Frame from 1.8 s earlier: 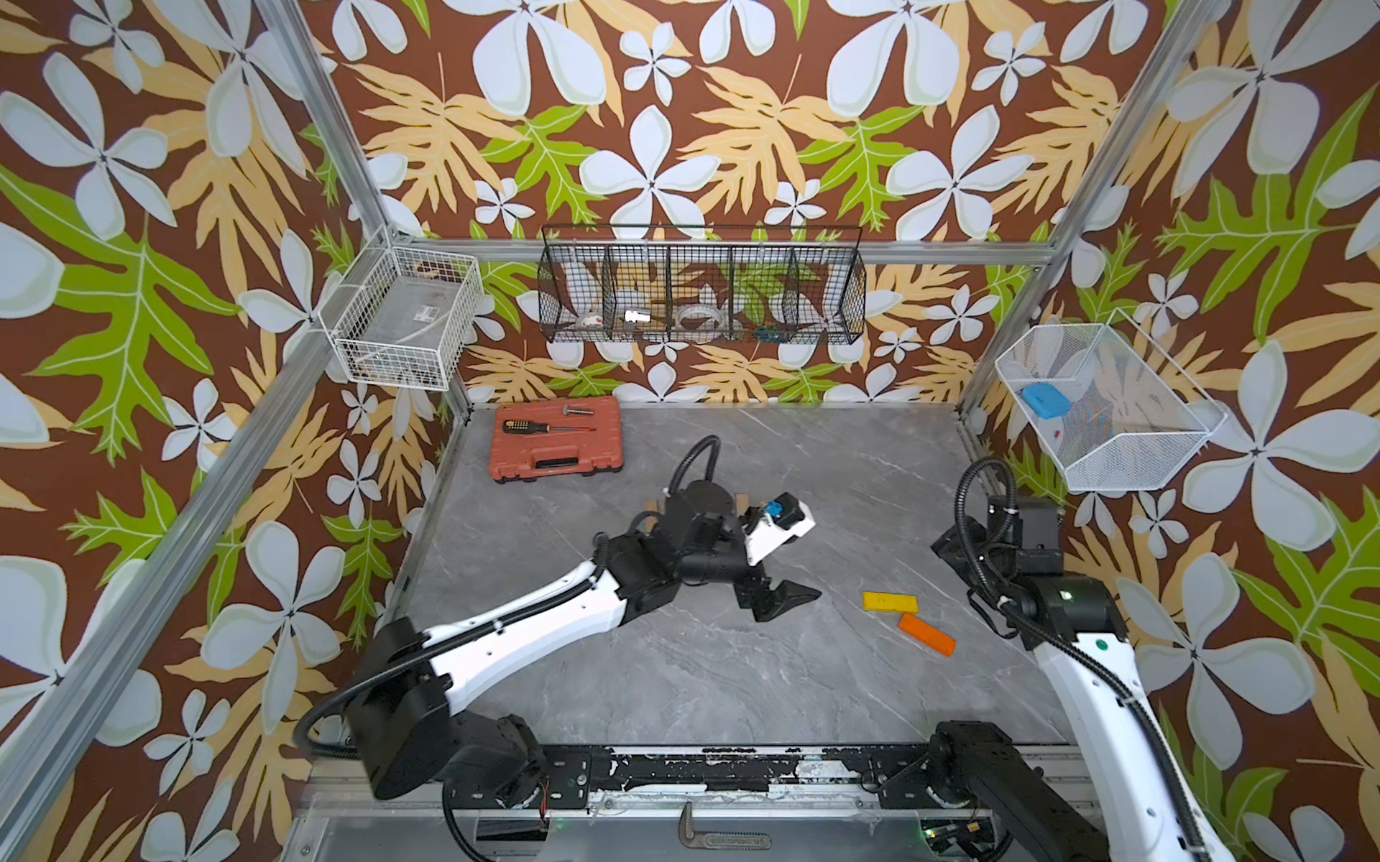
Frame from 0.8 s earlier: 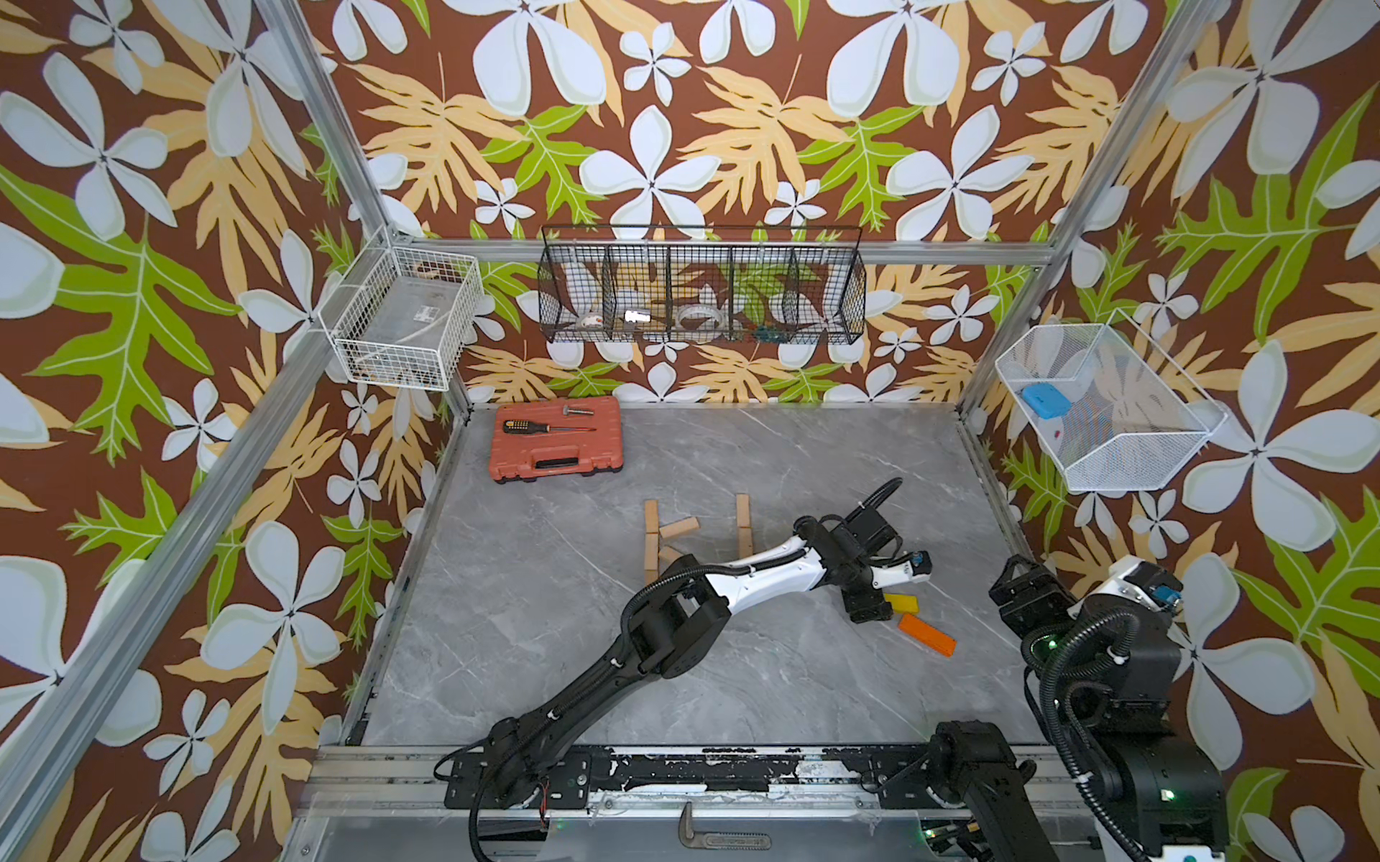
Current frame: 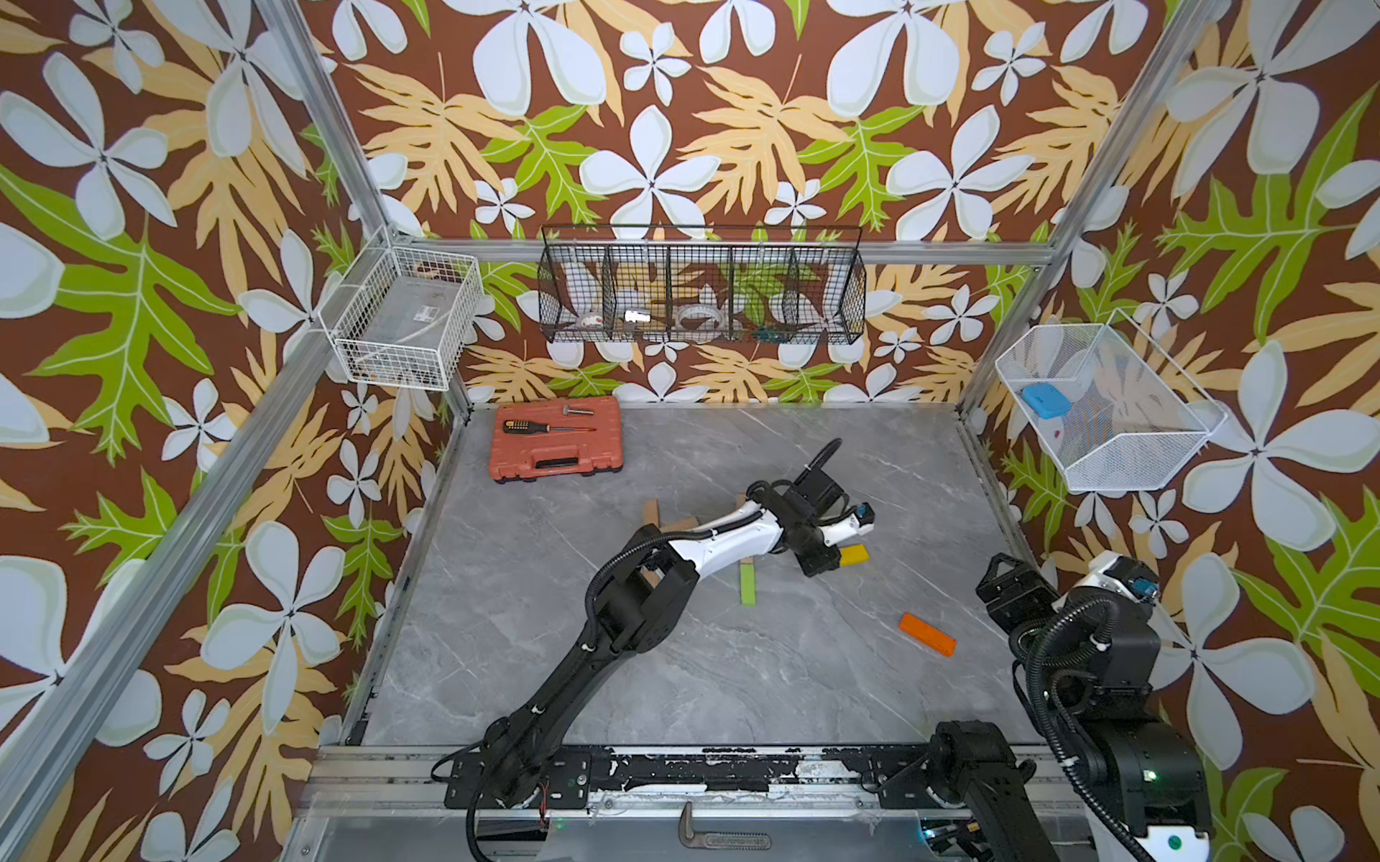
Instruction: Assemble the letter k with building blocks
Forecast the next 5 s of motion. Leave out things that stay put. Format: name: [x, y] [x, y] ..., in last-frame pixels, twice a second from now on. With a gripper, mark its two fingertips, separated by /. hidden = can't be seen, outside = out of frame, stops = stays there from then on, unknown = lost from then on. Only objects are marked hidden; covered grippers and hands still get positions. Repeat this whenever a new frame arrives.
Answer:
yellow block: [843, 556] [806, 532] [802, 530] [802, 530] [802, 530] [802, 530] [802, 530] [797, 528] [790, 525] stops
robot's left gripper: [832, 556]/[839, 569] [794, 533]/[804, 543] [789, 513]/[815, 540] [678, 495]/[724, 534] [643, 536]/[677, 589] stops
robot's right gripper: [997, 555]/[1034, 593] [987, 553]/[1024, 590] [938, 529]/[981, 553] [849, 543]/[869, 518] [817, 539]/[813, 513] [812, 545]/[804, 522] [806, 542]/[798, 521] [803, 545]/[797, 530] [792, 529]/[785, 517] [784, 527]/[777, 516] [780, 528]/[772, 516]

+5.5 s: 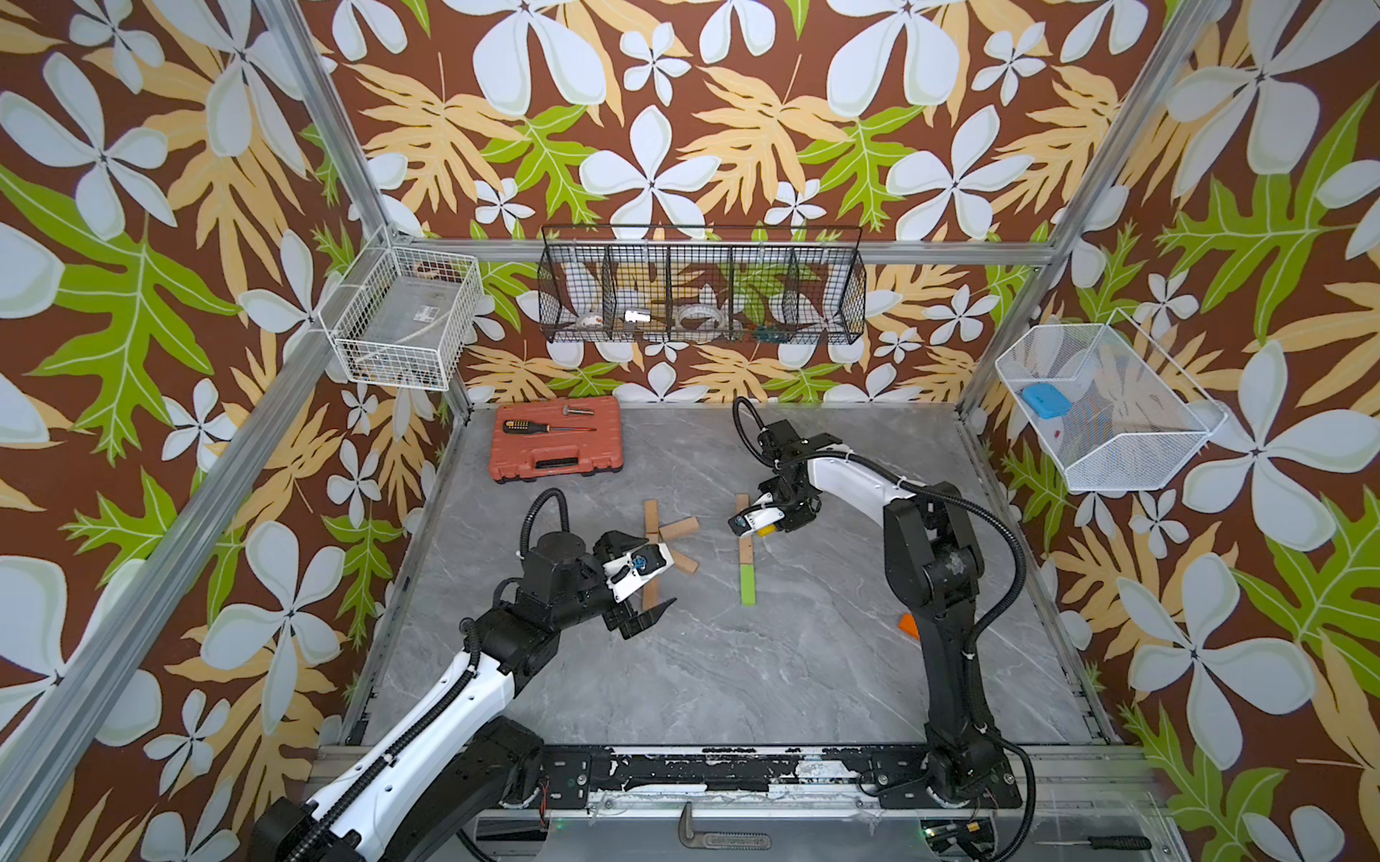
orange block: [927, 634] [927, 634] [927, 634] [927, 634] [927, 634] [927, 634] [928, 639] [902, 621] [843, 594] [809, 578] [789, 567]
robot's right gripper: [778, 529]/[770, 517] [776, 531]/[766, 516] [782, 536]/[770, 515] [786, 521]/[774, 497] [873, 574]/[882, 542] [915, 630]/[936, 600] [905, 645]/[919, 624] [906, 642]/[912, 631] [829, 590]/[835, 579] [784, 581]/[790, 570] [773, 564]/[778, 554]

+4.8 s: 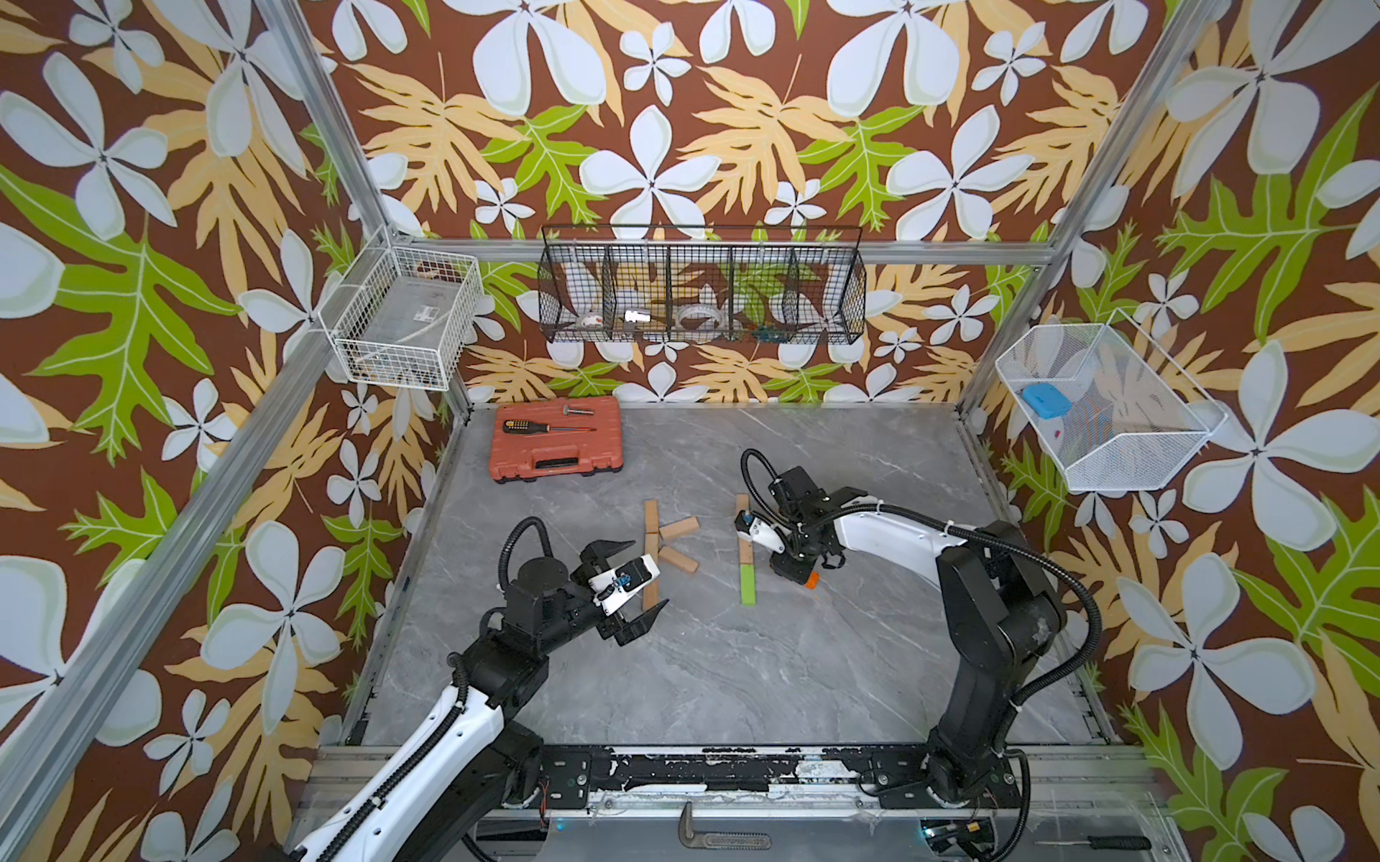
robot's left gripper: [633, 543]/[664, 598] [633, 544]/[664, 599] [633, 543]/[664, 599] [633, 543]/[664, 599] [633, 543]/[664, 599] [633, 543]/[664, 599] [633, 543]/[664, 599] [633, 543]/[664, 599] [597, 506]/[651, 538] [501, 546]/[559, 532] [513, 537]/[567, 529]
robot's right gripper: [780, 571]/[785, 560] [769, 565]/[775, 555] [767, 569]/[773, 559] [765, 564]/[770, 554] [764, 568]/[771, 556] [763, 570]/[770, 556] [761, 569]/[772, 548] [767, 544]/[781, 522] [864, 513]/[918, 500] [892, 533]/[946, 539] [881, 524]/[935, 526]

